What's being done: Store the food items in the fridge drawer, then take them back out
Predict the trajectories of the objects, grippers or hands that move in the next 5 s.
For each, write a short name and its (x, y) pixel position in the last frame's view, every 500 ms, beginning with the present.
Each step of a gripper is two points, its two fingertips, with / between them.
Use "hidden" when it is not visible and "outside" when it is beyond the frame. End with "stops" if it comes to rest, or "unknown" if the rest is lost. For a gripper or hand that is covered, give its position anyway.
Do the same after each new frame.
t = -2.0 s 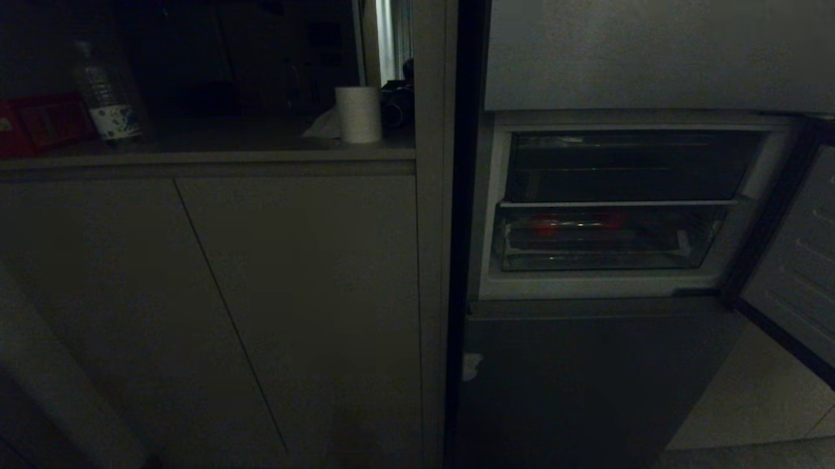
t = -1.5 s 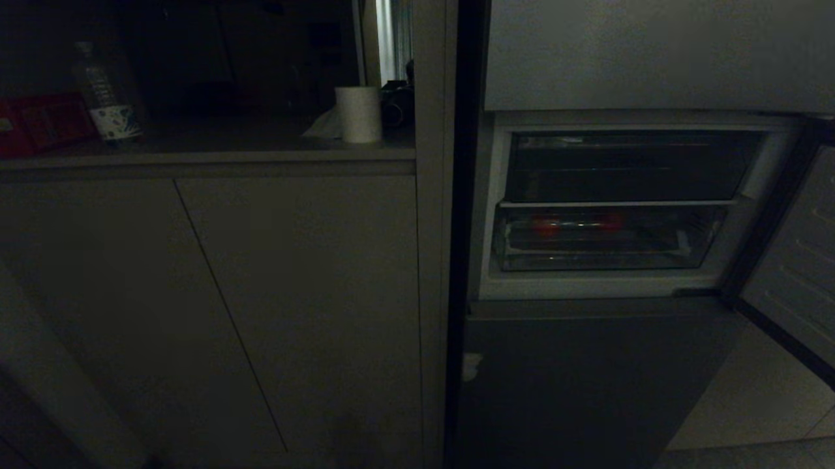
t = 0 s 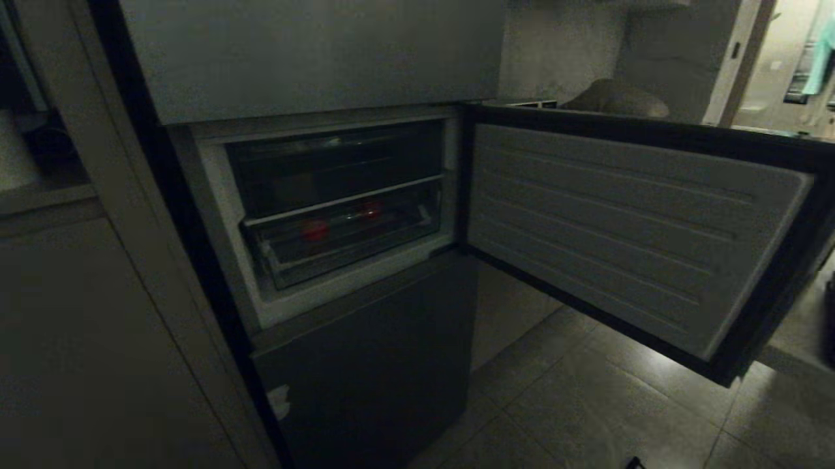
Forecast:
grey fridge door: (647, 221) (603, 219) (600, 219) (600, 219) (600, 219) (600, 219) (602, 222) (581, 237) (543, 255) (453, 271) (384, 278)
clear plastic fridge drawer: (350, 233) (308, 238) stops
orange-red round fruit: (316, 231) (273, 238) stops
dark red round fruit: (372, 210) (330, 213) stops
robot's right gripper: outside outside outside outside outside (779, 205)/(779, 206) (745, 219)/(745, 220) (756, 244)/(755, 245) (733, 294)/(732, 295) (645, 259)/(646, 260) (536, 212)/(537, 213)

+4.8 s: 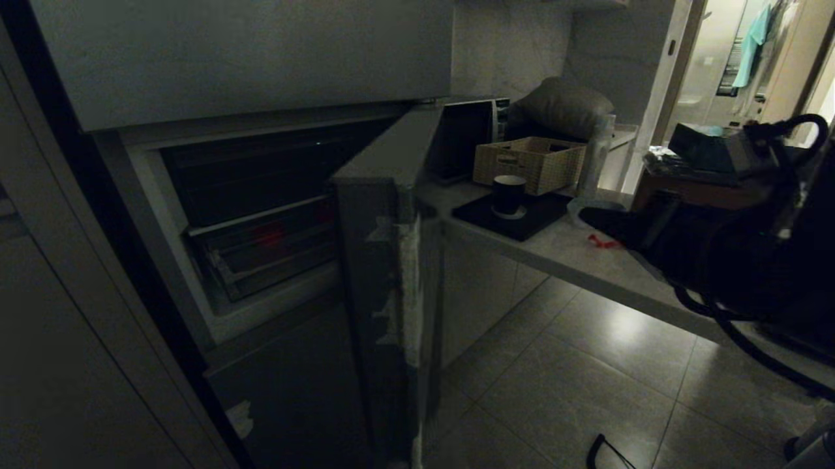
grey fridge door: (390, 279) (374, 276) (362, 275) (339, 265) (309, 251) (306, 249) (297, 241) (287, 233) (278, 219) stops
robot's left gripper: outside outside outside outside (189, 365)/(189, 368) (273, 233)/(275, 233) (209, 223)/(212, 222) (213, 198)/(216, 197) (209, 181)/(212, 180) (49, 116)/(52, 114) outside
robot's right gripper: (580, 212)/(581, 213) (483, 218)/(484, 219) (433, 222)/(434, 223) (384, 218)/(386, 218) (358, 216)/(359, 216) (367, 225)/(369, 225) (446, 213)/(447, 213) (705, 148)/(705, 150) outside outside outside

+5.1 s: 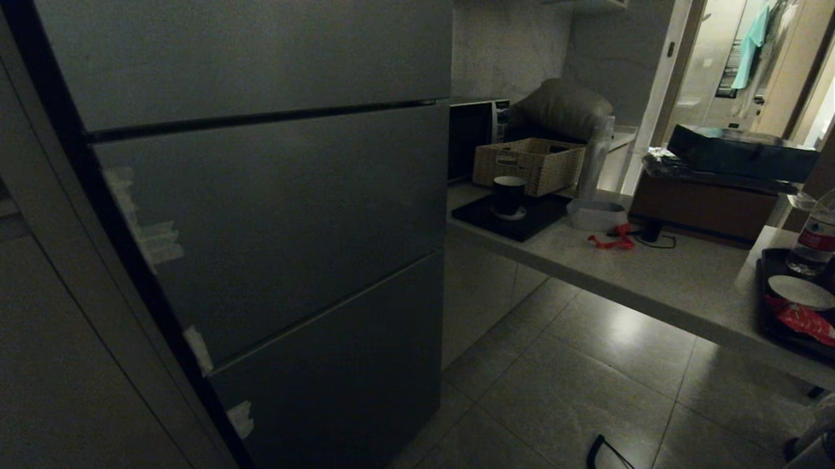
grey fridge door: (278, 219) (278, 219) (277, 220) (343, 215) (454, 206) stops
robot's left gripper: outside outside outside outside outside outside (166, 225)/(168, 223) (243, 177)/(244, 175) (282, 173)/(283, 171) (306, 180)/(307, 178) (327, 192)/(328, 190)

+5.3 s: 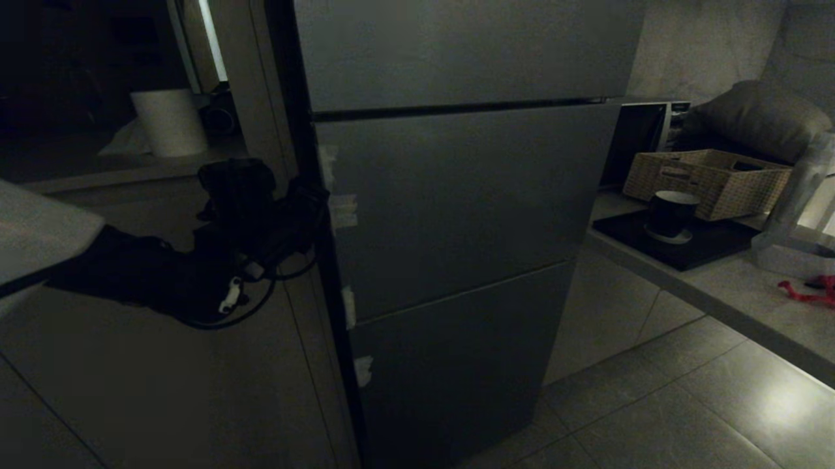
grey fridge door: (462, 206) (469, 218) (536, 272) (662, 270) (711, 248) (712, 244) (710, 255) stops
robot's left gripper: (338, 199)/(339, 197) (349, 207)/(350, 205) (325, 219)/(326, 217) (160, 308)/(161, 306) outside outside outside outside outside stops
robot's right gripper: outside outside outside outside outside outside outside (828, 331)/(829, 331) (812, 287)/(813, 287) outside outside

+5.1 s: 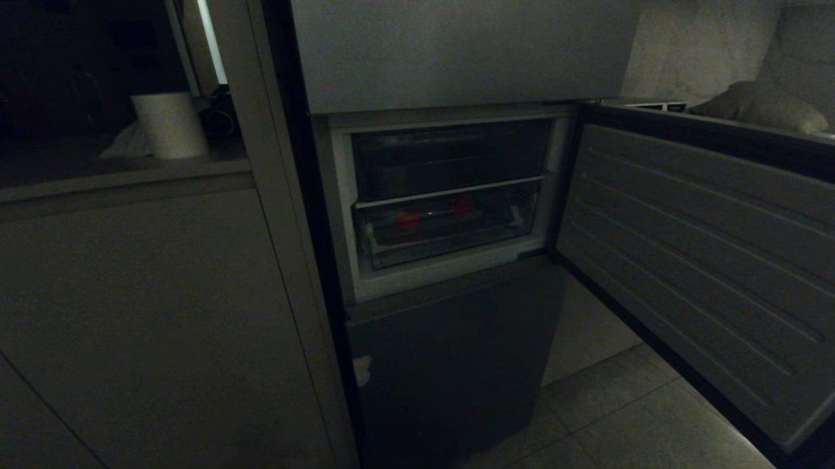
grey fridge door: (710, 258) (718, 260) (761, 257) (802, 285) (826, 328) (826, 328) hidden hidden hidden hidden hidden
clear plastic fridge drawer: (450, 225) (462, 224) (542, 231) (629, 242) (689, 253) stops
orange-red round fruit: (408, 219) (418, 219) (488, 222) (564, 228) (614, 234) stops
dark red round fruit: (462, 206) (473, 206) (549, 214) (631, 225) (688, 234) stops
robot's right gripper: outside outside outside outside outside (768, 366)/(785, 358) (616, 282)/(652, 278) (580, 247)/(627, 247) (568, 235)/(619, 236) (560, 230)/(612, 231) (556, 227)/(607, 228)

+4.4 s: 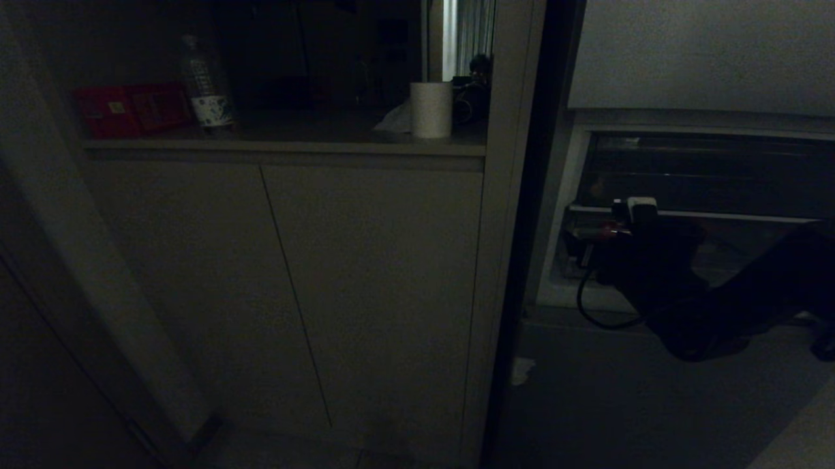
clear plastic fridge drawer: (689, 253) (689, 253) (689, 253) (689, 253) (689, 253) (693, 257) (701, 265) (705, 271) stops
orange-red round fruit: (614, 234) (614, 234) (614, 234) hidden hidden hidden (627, 250) stops
dark red round fruit: (688, 234) (688, 234) (688, 234) (688, 234) (688, 234) (700, 239) (714, 247) (719, 252) stops
robot's right gripper: (561, 230)/(614, 231) (556, 229)/(607, 230) (556, 225)/(607, 227) (559, 227)/(589, 228) (562, 229)/(564, 229) (572, 238)/(575, 238) (593, 254)/(595, 255) (608, 284)/(609, 284) (610, 292)/(619, 292) (634, 235)/(682, 237) (634, 201)/(694, 203)

